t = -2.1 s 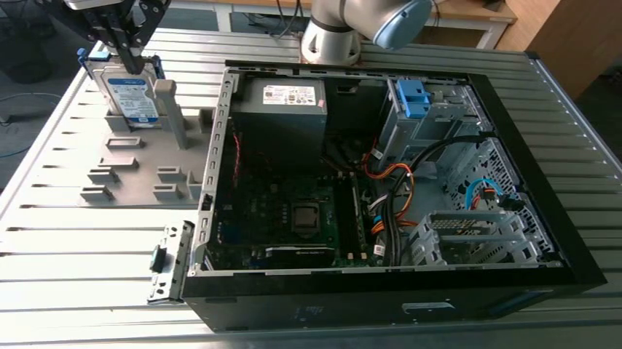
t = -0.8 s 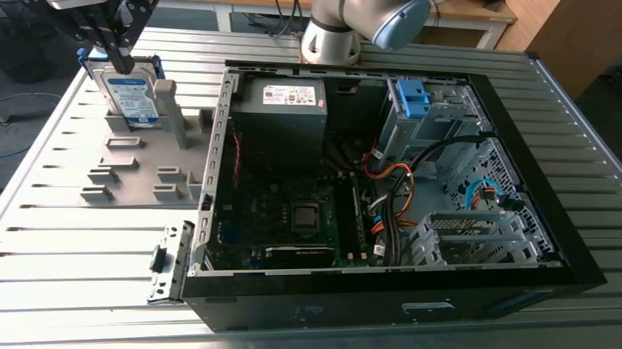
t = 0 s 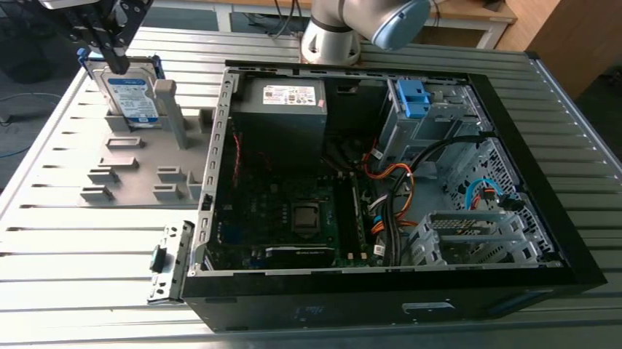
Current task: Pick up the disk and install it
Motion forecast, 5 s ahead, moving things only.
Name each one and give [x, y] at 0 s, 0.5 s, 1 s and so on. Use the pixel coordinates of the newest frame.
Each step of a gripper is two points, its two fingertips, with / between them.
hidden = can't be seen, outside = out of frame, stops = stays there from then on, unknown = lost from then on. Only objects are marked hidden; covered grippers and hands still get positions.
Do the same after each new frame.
black robot gripper: [117, 73]/[122, 73] [115, 73]/[120, 73] [112, 73]/[118, 73] [110, 73]/[116, 73] [107, 73]/[112, 73] [103, 73]/[108, 73] [99, 73]/[104, 73] [95, 73]/[101, 73] [92, 73]/[98, 73] stops

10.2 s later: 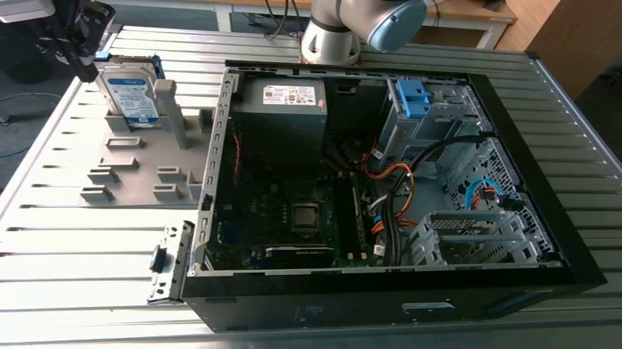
black robot gripper: [86, 82]/[91, 81] [87, 78]/[93, 77] [91, 73]/[97, 72] [97, 69]/[103, 68] stops

